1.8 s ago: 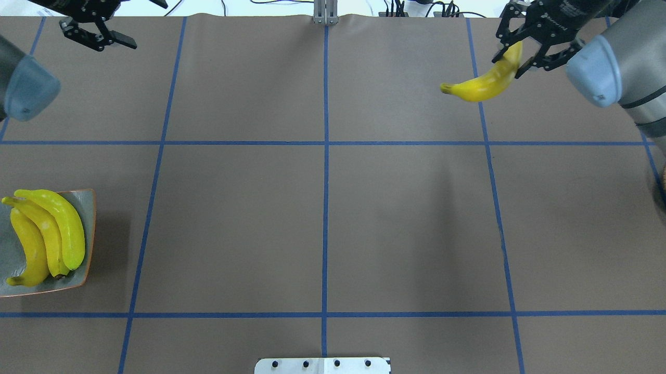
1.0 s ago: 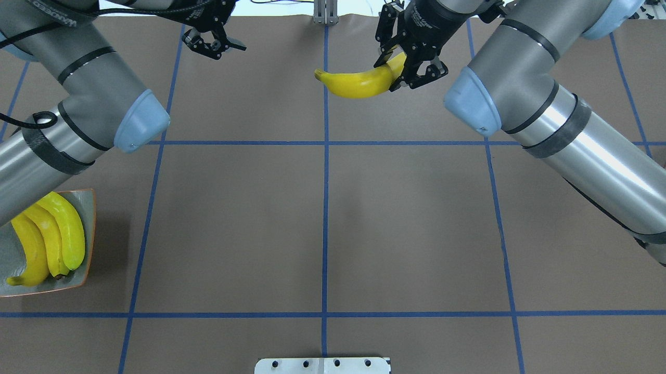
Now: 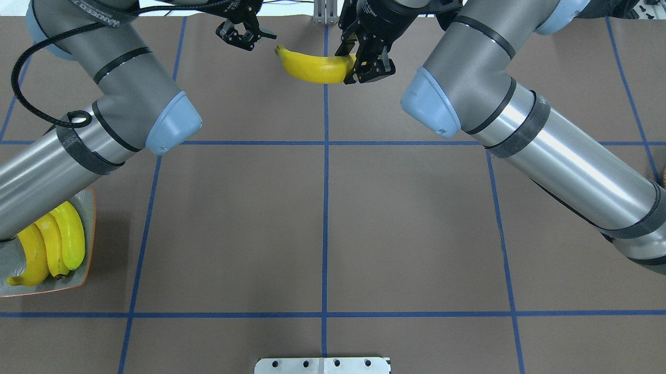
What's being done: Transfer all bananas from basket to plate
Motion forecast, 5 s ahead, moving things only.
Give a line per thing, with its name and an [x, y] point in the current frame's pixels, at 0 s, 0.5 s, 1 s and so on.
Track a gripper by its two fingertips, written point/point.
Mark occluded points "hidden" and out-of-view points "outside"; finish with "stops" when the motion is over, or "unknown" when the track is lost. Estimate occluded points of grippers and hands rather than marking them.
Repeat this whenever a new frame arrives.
yellow banana: [319, 66] [332, 49] [341, 32] [336, 17] [323, 9] [314, 8] [311, 6] [310, 5] [307, 3] [271, 13] [147, 80]
robot's left gripper: [272, 33]/outside [273, 33]/outside [266, 25]/outside [269, 24]/outside [275, 19]/outside [279, 16]/outside [282, 12]/outside [290, 1]/outside [288, 1]/outside [250, 11]/outside [114, 71]/[122, 54]
robot's right gripper: [340, 58]/[348, 80] [335, 48]/[341, 71] [357, 24]/[362, 47] [349, 8]/[351, 32] [337, 2]/[337, 27] [325, 4]/[324, 30] [323, 2]/[322, 28] [324, 2]/[322, 28] outside/[326, 33] outside/[370, 52] [406, 9]/[414, 63]

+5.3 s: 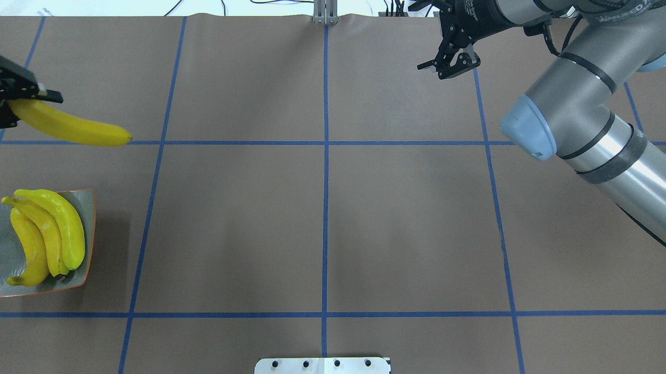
yellow banana: [67, 124] [15, 169] [6, 193] [8, 196] [15, 197] [27, 194] [28, 205] [25, 213] [40, 235] stops
robot's left gripper: [45, 116]/[54, 103] outside outside outside outside [12, 172]/[19, 163] [13, 187]/[20, 178] [8, 195]/[15, 187] outside/[8, 186] outside/[10, 172] outside
robot's right gripper: [412, 14]/[421, 67] [406, 23]/[416, 74] [403, 27]/[413, 78] [401, 28]/[410, 79] [405, 33]/[416, 83] [441, 49]/[462, 92] [449, 48]/[471, 89] [449, 47]/[471, 89] [447, 47]/[469, 88] [459, 46]/[482, 86] [521, 60]/[556, 82]

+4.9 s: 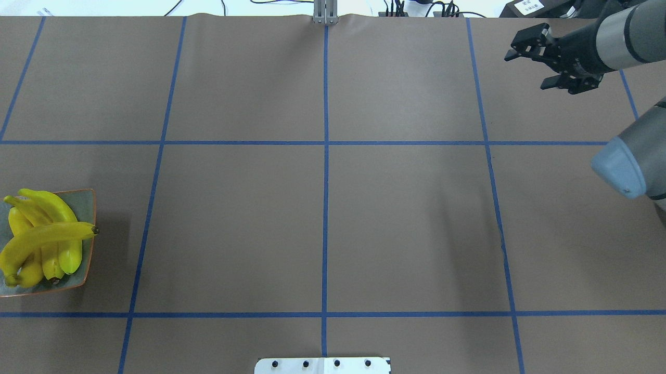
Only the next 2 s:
robot's right gripper: [507, 57]/[540, 83] [598, 73]/[641, 78] outside outside outside

